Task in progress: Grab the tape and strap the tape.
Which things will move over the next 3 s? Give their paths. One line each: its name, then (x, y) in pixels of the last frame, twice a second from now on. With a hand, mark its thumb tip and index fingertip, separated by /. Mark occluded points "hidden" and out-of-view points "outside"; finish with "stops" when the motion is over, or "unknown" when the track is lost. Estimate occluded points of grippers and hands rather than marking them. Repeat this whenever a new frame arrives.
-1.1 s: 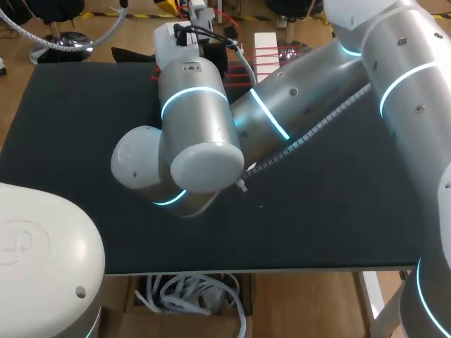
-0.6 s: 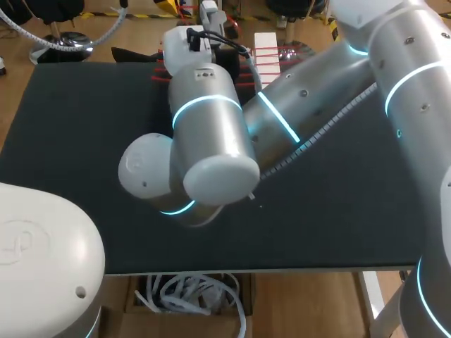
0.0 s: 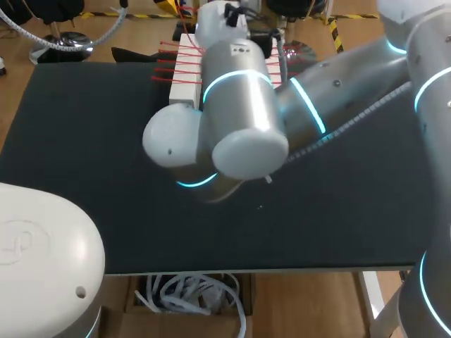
red zip tie loop: (209, 30) (209, 30) (183, 56) (140, 100) (89, 113) (72, 130) (56, 132)
white handheld controller: hidden hidden hidden (366, 329) (316, 326) (290, 332) (283, 333)
human hand: outside outside outside (373, 315)/(376, 327) (321, 311)/(331, 319) (296, 322)/(302, 330) (289, 326)/(295, 334)
robot's left gripper: (175, 5) (175, 5) (163, 16) (109, 79) (57, 95) (42, 113) (35, 112)

